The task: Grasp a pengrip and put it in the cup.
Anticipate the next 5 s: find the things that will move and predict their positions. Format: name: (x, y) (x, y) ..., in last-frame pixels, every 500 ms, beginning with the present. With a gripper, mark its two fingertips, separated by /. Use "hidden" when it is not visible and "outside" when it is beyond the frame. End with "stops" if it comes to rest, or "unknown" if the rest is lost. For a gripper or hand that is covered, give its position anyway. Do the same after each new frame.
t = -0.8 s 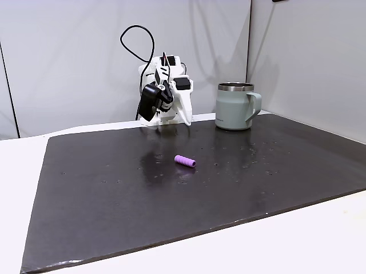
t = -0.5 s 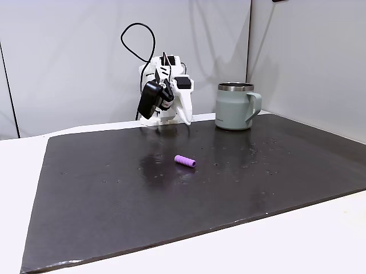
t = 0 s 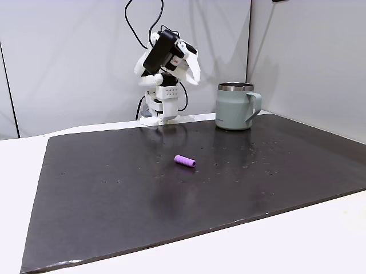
white robot gripper: (196, 84)/(198, 82) (197, 52)/(200, 49) (192, 62)/(195, 59) (183, 85)/(186, 82) (178, 112)/(186, 110) (175, 134)/(190, 133) (173, 152)/(191, 150) (175, 164)/(193, 160) (178, 167)/(196, 164) (181, 167)/(196, 165) (182, 166)/(192, 163)

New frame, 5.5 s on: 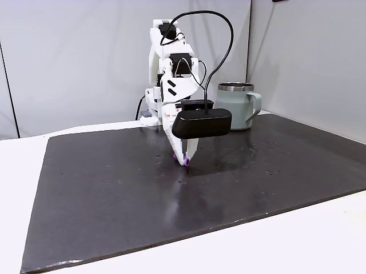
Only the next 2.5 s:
purple pen grip: (181, 159) (191, 110) (217, 67) (228, 66) (234, 74) hidden
white robot gripper: (182, 165)/(188, 160) (191, 115)/(196, 111) (217, 70)/(223, 66) (229, 70)/(234, 66) (236, 78)/(243, 72) (236, 78)/(256, 69)

